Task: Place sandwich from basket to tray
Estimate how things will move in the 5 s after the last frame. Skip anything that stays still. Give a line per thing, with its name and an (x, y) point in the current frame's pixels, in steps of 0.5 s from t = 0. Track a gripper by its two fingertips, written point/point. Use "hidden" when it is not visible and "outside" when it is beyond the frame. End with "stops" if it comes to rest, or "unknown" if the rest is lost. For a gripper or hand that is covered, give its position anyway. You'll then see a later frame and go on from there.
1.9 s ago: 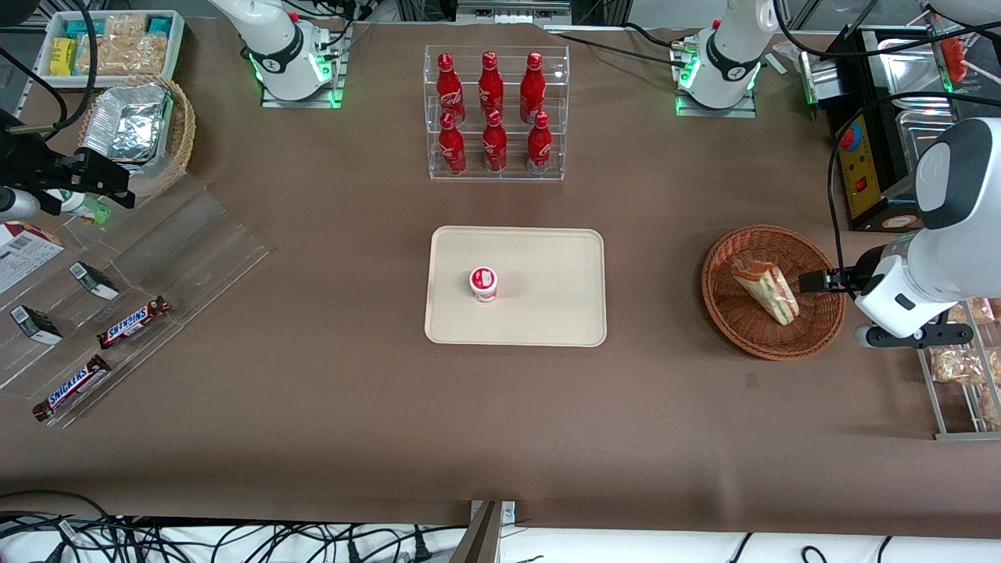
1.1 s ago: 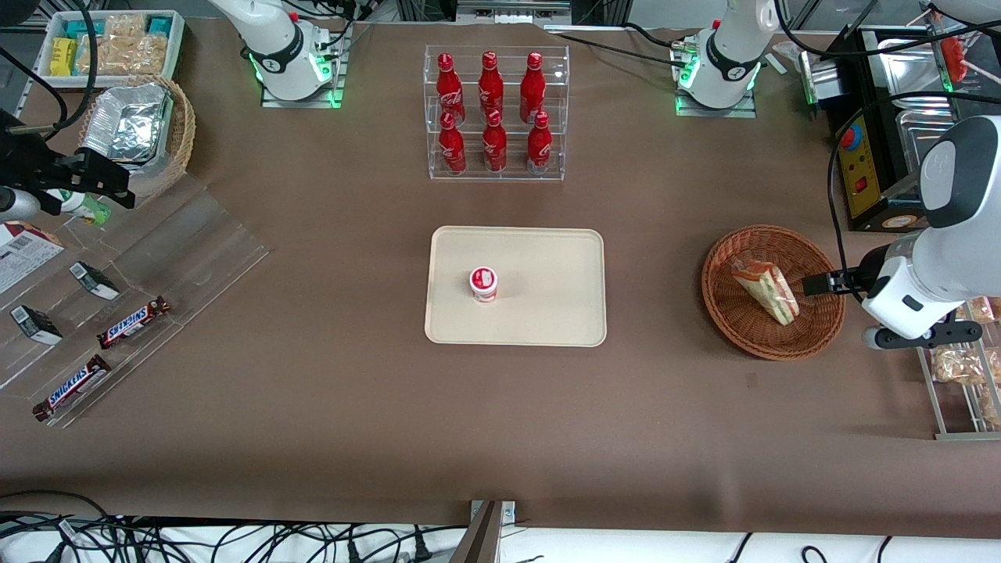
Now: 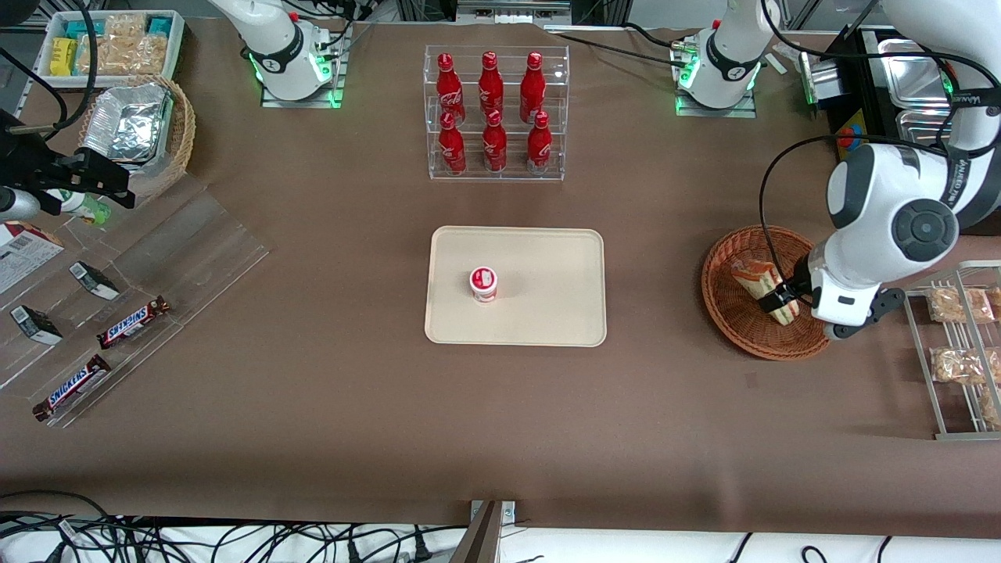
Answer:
gripper: (765, 303)/(804, 278) (765, 299)/(800, 272) (761, 299)/(796, 272) (756, 302)/(788, 274) (754, 300)/(786, 272) (749, 298)/(781, 270) (746, 289)/(781, 263) (752, 288)/(787, 262) (754, 293)/(787, 265) (756, 292)/(781, 269) (760, 289)/(776, 274)

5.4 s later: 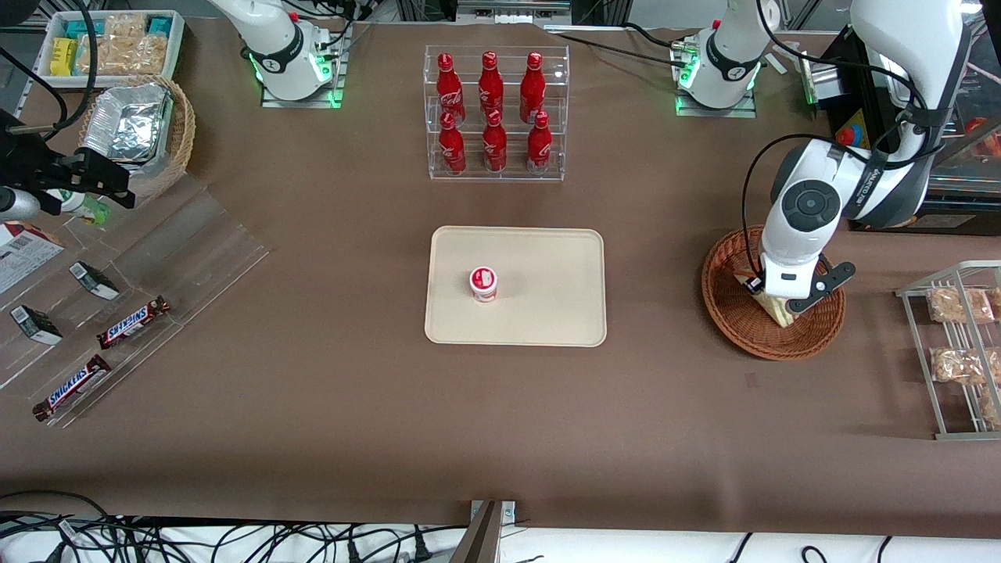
wrapped triangular sandwich: (768, 294) (765, 288) (709, 277) (618, 265) (569, 267) (558, 279) (561, 287) stops
gripper: (763, 288)/(777, 277) (776, 280)/(793, 271) (710, 262)/(729, 257) (612, 238)/(632, 237) (554, 248)/(571, 247) (551, 260)/(567, 260) (556, 273)/(572, 271) (555, 274)/(571, 273) (547, 273)/(577, 271) (533, 261)/(576, 257) (539, 250)/(585, 240)

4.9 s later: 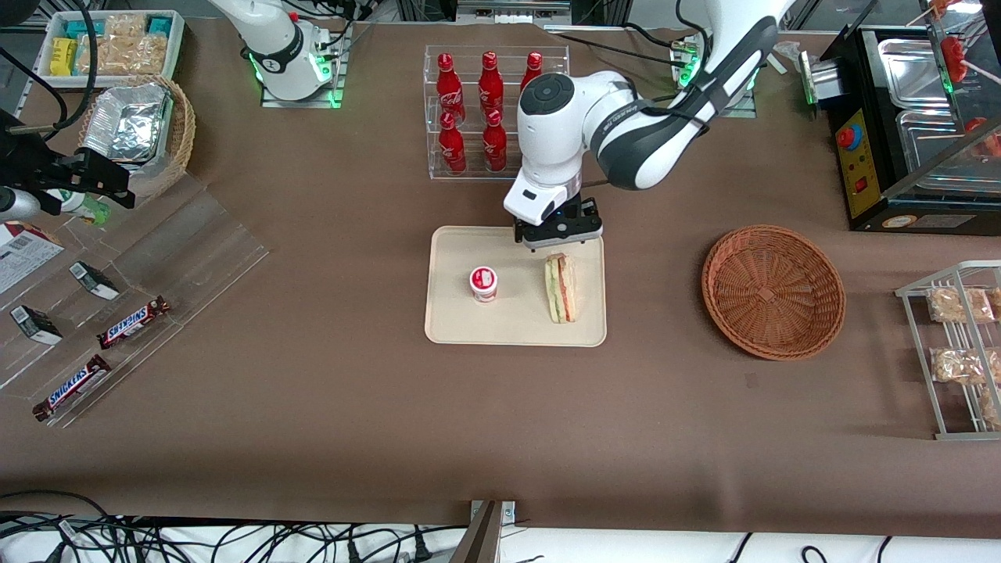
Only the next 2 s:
gripper: (534, 249)/(579, 241) (547, 247)/(596, 232) (584, 262)/(637, 244) (684, 288)/(742, 274) (799, 304)/(858, 301)

